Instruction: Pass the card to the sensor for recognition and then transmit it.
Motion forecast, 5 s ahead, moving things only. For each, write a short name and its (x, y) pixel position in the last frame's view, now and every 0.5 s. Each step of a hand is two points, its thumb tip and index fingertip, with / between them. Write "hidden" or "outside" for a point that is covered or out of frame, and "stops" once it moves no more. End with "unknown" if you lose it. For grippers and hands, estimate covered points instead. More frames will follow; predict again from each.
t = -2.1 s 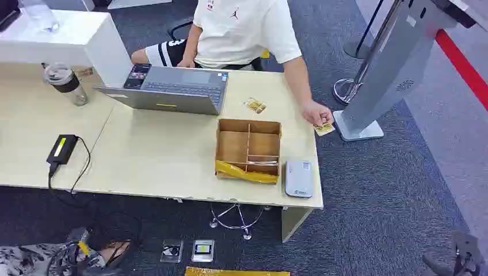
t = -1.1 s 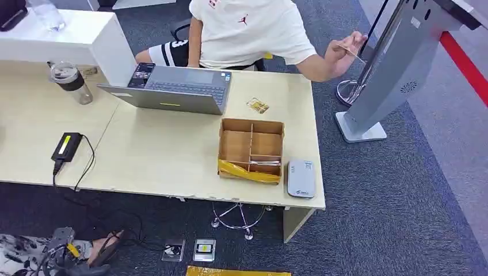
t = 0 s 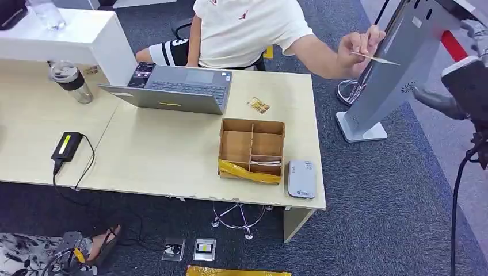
yellow printed card: (375, 59) (385, 82) (370, 84) (363, 80) (361, 104) (368, 127) (376, 149) (381, 151) (383, 138) (360, 137) (320, 143)
right robot hand: (410, 88)/(462, 24) (392, 87)/(435, 20) (374, 89)/(399, 34) (371, 85)/(365, 73) (368, 99)/(362, 90) (375, 123)/(372, 114) (382, 147)/(381, 139) (386, 150)/(384, 142) (389, 139)/(384, 131) (367, 138)/(362, 129) (327, 142)/(325, 133)
left robot hand: (98, 272)/(78, 239) (98, 272)/(78, 239) (108, 269)/(78, 231) (106, 269)/(78, 226) (107, 274)/(80, 223) (106, 274)/(80, 223) (106, 274)/(81, 224) (109, 274)/(84, 226) (113, 275)/(89, 228) (116, 275)/(93, 228) (118, 275)/(96, 226)
human hand on the right: (361, 57)/(366, 49) (369, 83)/(375, 78) (354, 82)/(359, 76) (340, 86)/(345, 80) (303, 117)/(315, 109) (304, 128)/(317, 125) (306, 139)/(319, 140) (307, 143)/(320, 146) stops
human hand on the left: (197, 72)/(188, 76) (197, 72)/(188, 76) (197, 72)/(188, 76) (196, 72)/(188, 76) (194, 72)/(186, 75) (190, 71)/(180, 73) (185, 70)/(175, 70) (174, 65)/(163, 65) (159, 58)/(148, 58) (154, 55)/(143, 53) (154, 53)/(146, 49)

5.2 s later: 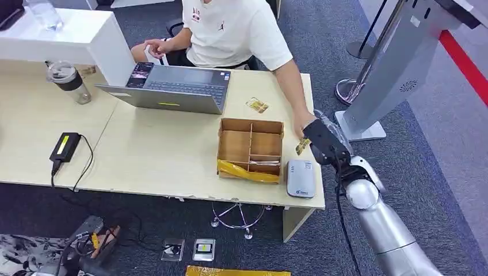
yellow printed card: (304, 145) (300, 151) hidden hidden hidden hidden hidden hidden (318, 104) (335, 68) hidden
right robot hand: (311, 144)/(310, 135) (307, 150)/(306, 141) (307, 154)/(308, 146) (307, 161)/(307, 153) (305, 164)/(305, 156) (303, 167)/(304, 159) (303, 167)/(304, 159) (309, 146)/(309, 137) (326, 105)/(323, 95) (341, 64)/(335, 54) (323, 64)/(321, 54)
left robot hand: (119, 274)/(98, 226) (120, 274)/(98, 226) (121, 274)/(101, 226) (122, 274)/(102, 226) (123, 274)/(103, 224) (124, 274)/(104, 223) (124, 274)/(105, 222) (124, 274)/(105, 221) (126, 272)/(107, 219) (130, 263)/(114, 214) (135, 255)/(121, 208)
human hand on the right: (304, 140)/(318, 144) (304, 140)/(318, 143) (305, 140)/(319, 142) (304, 140)/(320, 143) (304, 141)/(319, 146) (304, 143)/(319, 148) (310, 124)/(326, 133) (312, 96)/(313, 119) (316, 78)/(304, 110) (320, 73)/(308, 100) (309, 66)/(306, 87)
human hand on the left: (155, 52)/(147, 48) (153, 50)/(145, 47) (164, 64)/(153, 62) stops

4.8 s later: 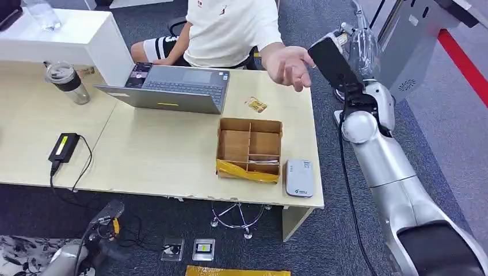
yellow printed card: hidden hidden (287, 63) hidden hidden hidden hidden hidden (200, 47) (200, 47) (207, 41)
right robot hand: (335, 59)/(330, 48) (307, 72)/(307, 63) (301, 79)/(316, 50) (314, 95)/(334, 50) (297, 124)/(309, 74) (264, 157)/(262, 106) (255, 157)/(256, 111) (259, 154)/(264, 113) (259, 152)/(266, 108) (260, 147)/(267, 96) (256, 159)/(259, 112)
left robot hand: (133, 255)/(119, 210) (137, 255)/(125, 206) (138, 255)/(124, 207) (133, 264)/(111, 215) (125, 271)/(103, 221) (119, 274)/(99, 224) (121, 274)/(100, 224) (121, 274)/(102, 223) (121, 274)/(101, 223) (116, 275)/(96, 226) (114, 275)/(94, 228)
human hand on the right: (315, 65)/(309, 85) (300, 67)/(303, 90) (289, 59)/(283, 79) (226, 54)/(224, 67) (201, 52)/(200, 62) (200, 52)/(200, 62) (202, 57)/(203, 65) (202, 55)/(203, 63) (198, 45)/(199, 57) (197, 45)/(195, 54) (211, 44)/(205, 53)
human hand on the left: (163, 64)/(152, 63) (163, 64)/(152, 63) (163, 64)/(152, 63) (152, 60)/(138, 64) (147, 58)/(134, 63) (148, 58)/(135, 62) (149, 57)/(136, 62) (156, 54)/(145, 59) (191, 41)/(186, 47) (179, 43)/(172, 47) (161, 50)/(153, 53)

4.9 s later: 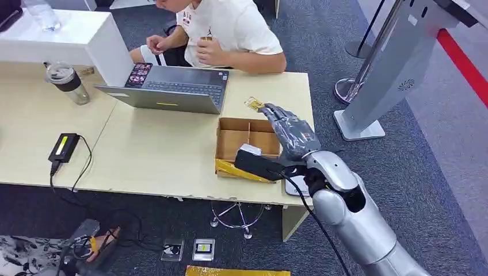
right robot hand: (256, 156)/(258, 109) (255, 168)/(259, 122) (254, 172)/(258, 130) (253, 174)/(258, 133) (251, 176)/(256, 138) (248, 176)/(253, 143) (249, 176)/(254, 145) (252, 173)/(251, 155) (254, 170)/(254, 161) (255, 168)/(257, 162) (258, 168)/(260, 161)
left robot hand: (114, 275)/(94, 228) (115, 275)/(95, 228) (117, 275)/(98, 226) (117, 275)/(98, 225) (117, 275)/(98, 224) (119, 275)/(100, 224) (120, 274)/(102, 222) stops
human hand on the right: (206, 39)/(197, 45) (231, 65)/(235, 83) (234, 73)/(238, 89) (236, 77)/(240, 92) stops
human hand on the left: (160, 47)/(153, 50) (163, 64)/(152, 65) (163, 65)/(153, 66) (163, 65)/(153, 66) (163, 65)/(153, 66) (163, 65)/(153, 66) (163, 65)/(153, 66) (163, 65)/(153, 66) (161, 64)/(149, 63) (146, 56)/(135, 65) (145, 47)/(134, 54)

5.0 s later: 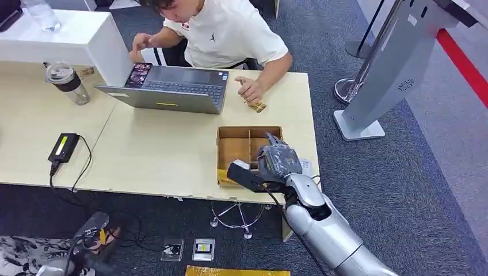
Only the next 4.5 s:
yellow printed card: hidden hidden hidden (265, 85) (282, 50) hidden (278, 77) (239, 102) (252, 138) (266, 159)
printed plastic card: hidden hidden hidden hidden hidden hidden hidden (241, 90) (254, 133) (267, 161)
right robot hand: (258, 168)/(260, 161) (263, 160)/(265, 153) (267, 157)/(268, 150) (294, 82)/(292, 71) outside (302, 40)/(304, 30) (309, 61)/(323, 24) (344, 56)/(370, 6) (357, 83)/(400, 49) (399, 228)/(429, 197)
left robot hand: (120, 274)/(104, 220) (122, 273)/(105, 220) (122, 273)/(105, 220) (122, 272)/(105, 219) (131, 260)/(115, 211) (138, 253)/(123, 204) (136, 254)/(119, 205) (130, 260)/(111, 213) (120, 268)/(103, 219) (108, 275)/(87, 233)
human hand on the right: (235, 79)/(239, 93) (235, 73)/(238, 87) (245, 75)/(246, 91) (258, 77)/(257, 95) (305, 36)/(299, 58) (299, 48)/(304, 64) (288, 73)/(298, 91) (242, 96)/(248, 103) (248, 138)/(261, 145) (262, 165)/(278, 168)
human hand on the left: (145, 47)/(134, 54) (159, 43)/(149, 47) (162, 43)/(153, 47) (164, 45)/(154, 50) (167, 48)/(157, 56) (169, 51)/(159, 60) (170, 54)/(161, 62) (172, 63)/(162, 67) (181, 68)/(169, 68) (181, 68)/(169, 68)

